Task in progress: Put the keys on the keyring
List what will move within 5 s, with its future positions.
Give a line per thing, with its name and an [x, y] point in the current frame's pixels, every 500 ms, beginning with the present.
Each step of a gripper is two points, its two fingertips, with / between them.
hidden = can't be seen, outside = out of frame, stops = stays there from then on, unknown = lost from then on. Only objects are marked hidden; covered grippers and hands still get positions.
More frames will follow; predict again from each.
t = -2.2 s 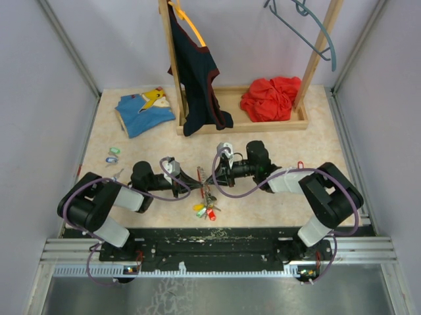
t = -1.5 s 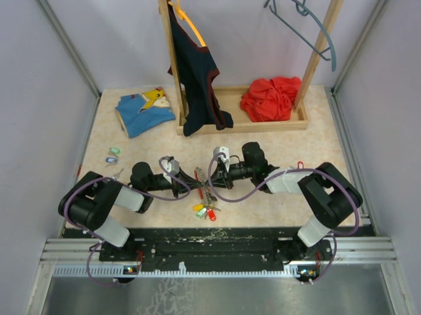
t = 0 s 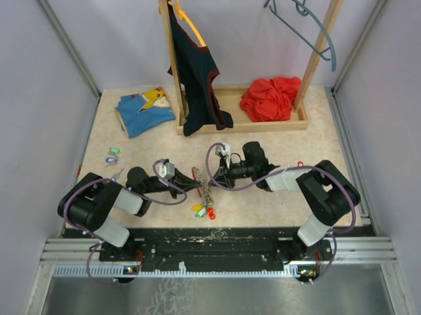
key with red tag: [212, 186] [219, 186] [226, 187] [233, 185] [240, 190] [235, 184] stops
robot's right gripper: [208, 184]/[208, 184] [213, 183]/[213, 183] [226, 184]/[226, 184] [236, 182]/[236, 182] [245, 186]/[245, 186] [233, 177]/[234, 177] [215, 176]/[218, 171] [208, 182]/[209, 176] [205, 181]/[206, 178] stops

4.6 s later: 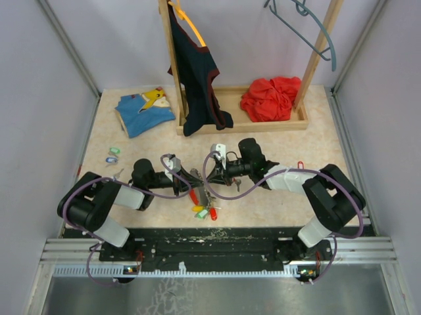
robot's left gripper: [203, 184]/[203, 184] [200, 177]/[201, 181] [202, 180]/[203, 184] [204, 179]/[205, 184] [205, 181]/[205, 181] [205, 182]/[205, 182] [205, 182]/[205, 182] [205, 181]/[205, 181] [199, 174]/[201, 179] [202, 179]/[203, 184] [203, 180]/[204, 183]

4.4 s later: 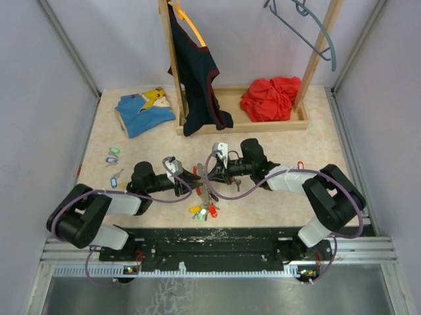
robot's right gripper: [205, 178]/[205, 178] [204, 178]/[204, 178] [205, 176]/[205, 176] [210, 178]/[210, 178] [210, 182]/[210, 182] [208, 182]/[208, 182] [209, 184]/[209, 181] [210, 188]/[211, 185] [205, 181]/[205, 179] [205, 180]/[205, 177] [204, 177]/[205, 175]

